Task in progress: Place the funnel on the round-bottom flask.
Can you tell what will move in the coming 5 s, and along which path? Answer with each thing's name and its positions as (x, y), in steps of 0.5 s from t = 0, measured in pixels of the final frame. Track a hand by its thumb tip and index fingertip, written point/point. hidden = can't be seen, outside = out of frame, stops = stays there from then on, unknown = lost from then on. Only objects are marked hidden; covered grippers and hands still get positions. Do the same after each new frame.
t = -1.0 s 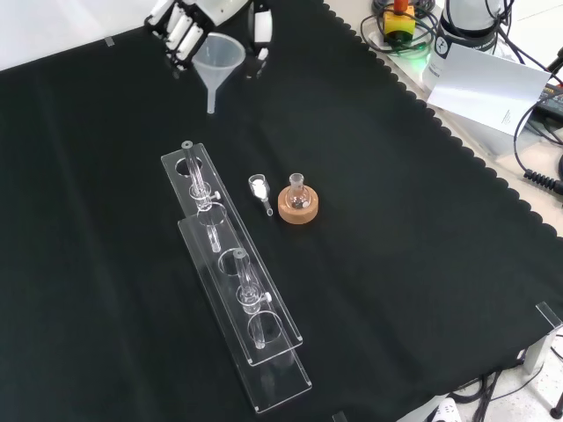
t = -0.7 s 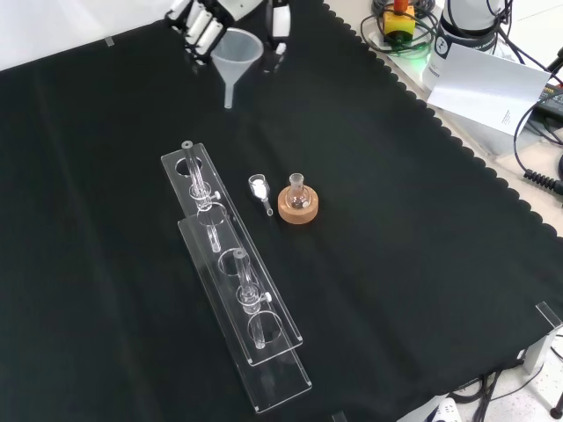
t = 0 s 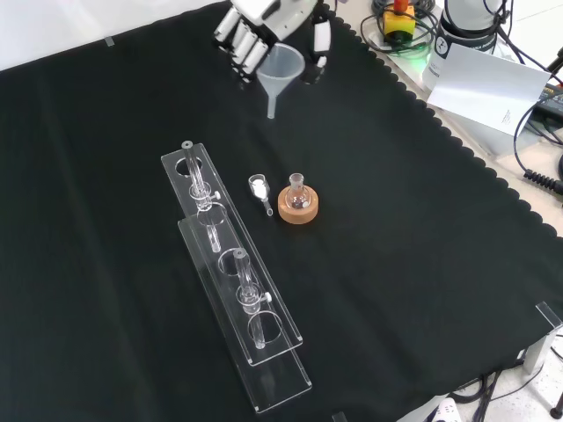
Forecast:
translucent plastic funnel: (278, 70) (289, 94) (306, 120) (310, 124) (308, 129) (305, 135) (303, 138) (301, 143) (299, 146) (297, 149) (298, 152)
white five-fingered robot hand: (309, 79)/(245, 84) (319, 100)/(260, 110) (335, 126)/(279, 138) (339, 129)/(283, 142) (337, 134)/(280, 147) (333, 138)/(276, 152) (331, 142)/(275, 156) (329, 147)/(273, 160) (327, 150)/(271, 163) (325, 151)/(268, 166) (326, 155)/(269, 169)

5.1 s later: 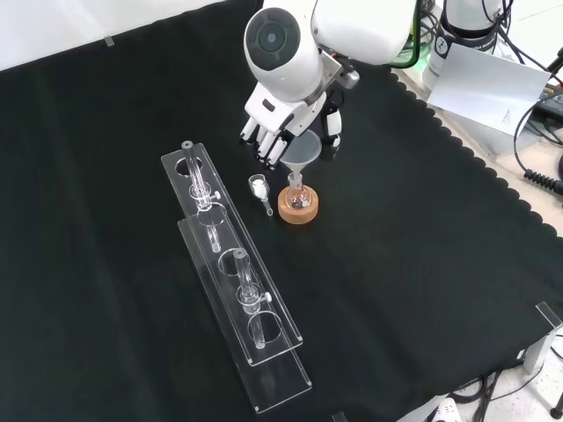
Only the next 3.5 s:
translucent plastic funnel: (298, 152) (304, 155) (303, 156) (300, 158) (297, 160) (295, 163) (295, 164) (299, 164)
white five-fingered robot hand: (326, 156)/(270, 170) (333, 158)/(277, 172) (332, 158)/(276, 172) (329, 159)/(272, 176) (326, 159)/(269, 179) (323, 159)/(265, 183) (325, 156)/(262, 180) (334, 140)/(257, 156)

